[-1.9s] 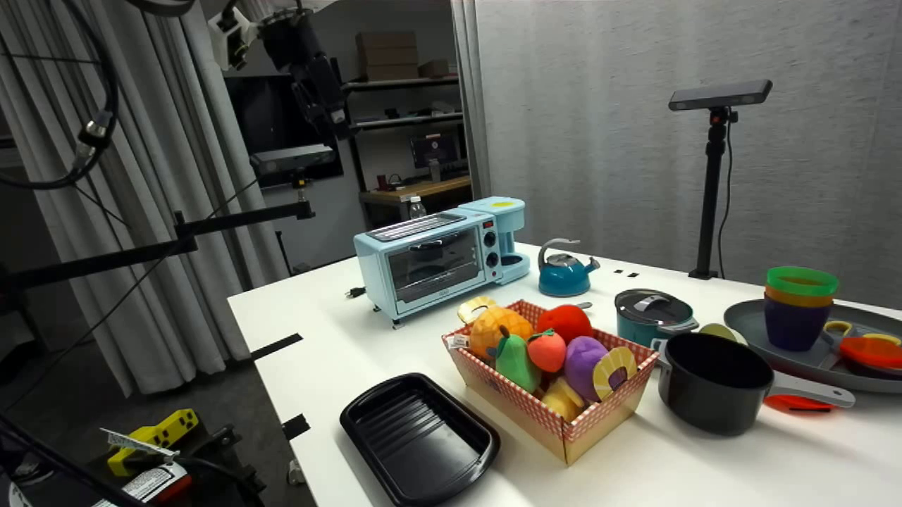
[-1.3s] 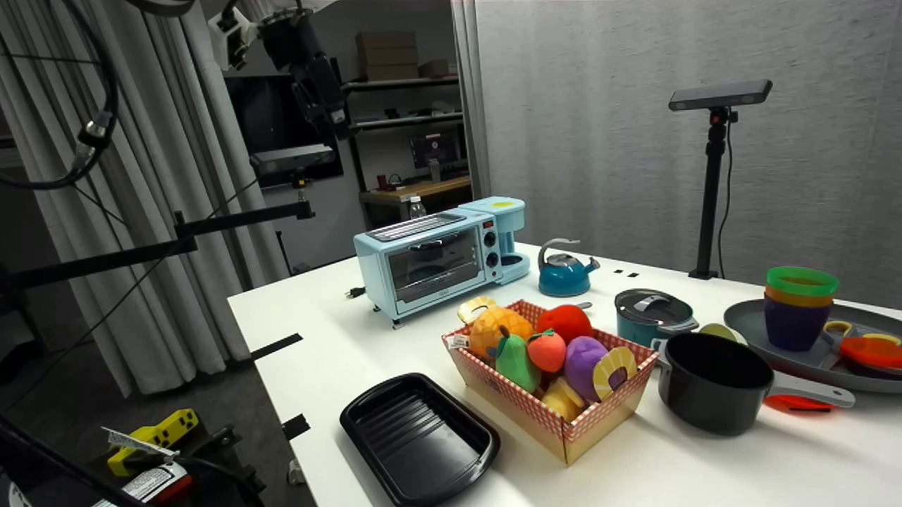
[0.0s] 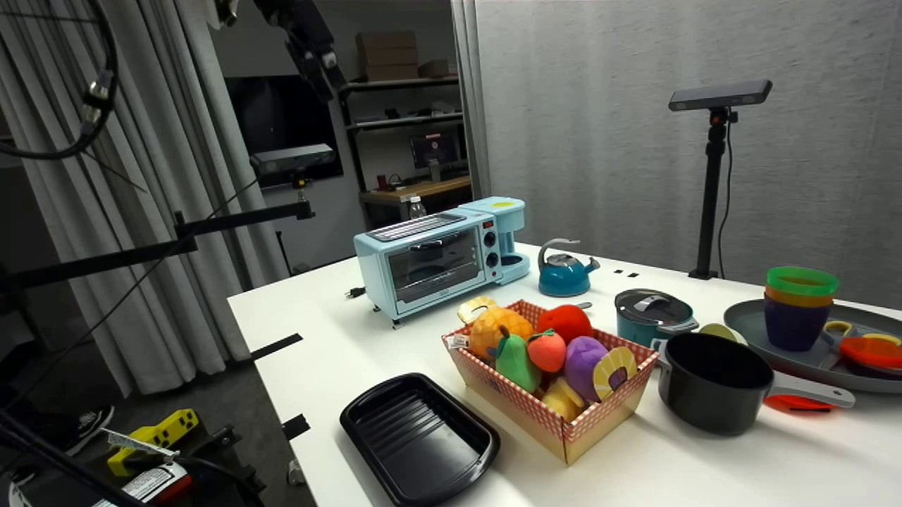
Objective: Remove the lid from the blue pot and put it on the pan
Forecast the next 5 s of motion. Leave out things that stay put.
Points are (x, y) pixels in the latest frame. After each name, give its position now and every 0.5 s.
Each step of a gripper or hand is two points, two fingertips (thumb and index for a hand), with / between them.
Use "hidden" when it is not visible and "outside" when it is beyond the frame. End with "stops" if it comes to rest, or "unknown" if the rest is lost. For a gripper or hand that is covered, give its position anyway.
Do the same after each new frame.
human hand: outside outside outside (6, 200)/(20, 206) (26, 202)/(40, 207) (37, 208)/(50, 212) (32, 211)/(45, 215) outside outside outside outside
gripper: (341, 81)/(330, 97) (332, 45)/(325, 66) (333, 46)/(325, 67) (374, 79)/(364, 99) (448, 130)/(434, 147) (458, 141)/(445, 157) (470, 167)/(456, 180) (550, 214)/(527, 217) (599, 217)/(566, 215) (599, 222)/(567, 218) (627, 249)/(592, 240)

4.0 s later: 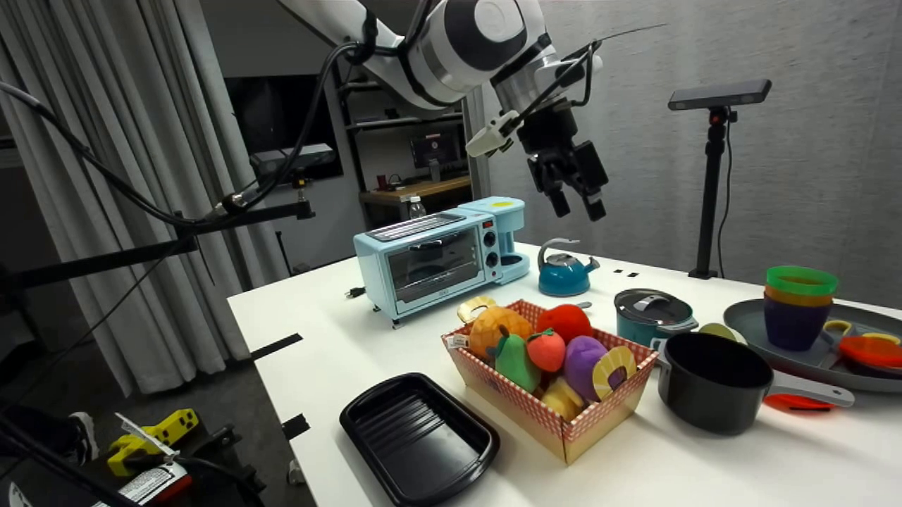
gripper: (599, 217)/(566, 215) (599, 222)/(567, 218) (627, 249)/(592, 240) (652, 261)/(614, 249) (652, 271)/(614, 257) (661, 309)/(617, 293) (667, 298)/(621, 285) (666, 300)/(622, 287) (661, 300)/(633, 290) (655, 294)/(649, 291) (653, 291)/(646, 289)

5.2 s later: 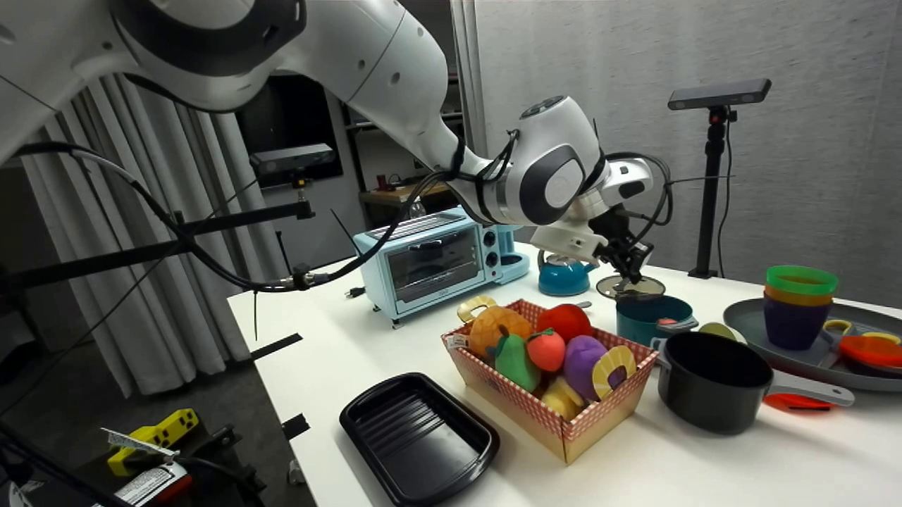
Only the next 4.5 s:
glass pot lid: (630, 287) (588, 280) (547, 299) (522, 310) (520, 321) stops
gripper: (637, 282)/(631, 280) (594, 273)/(588, 271) (552, 292)/(546, 291) (526, 301)/(520, 300) (526, 319)/(514, 314) (538, 321)/(505, 311) (547, 297)/(511, 290) (565, 259)/(526, 256) (583, 232)/(540, 233) (591, 219)/(543, 221)

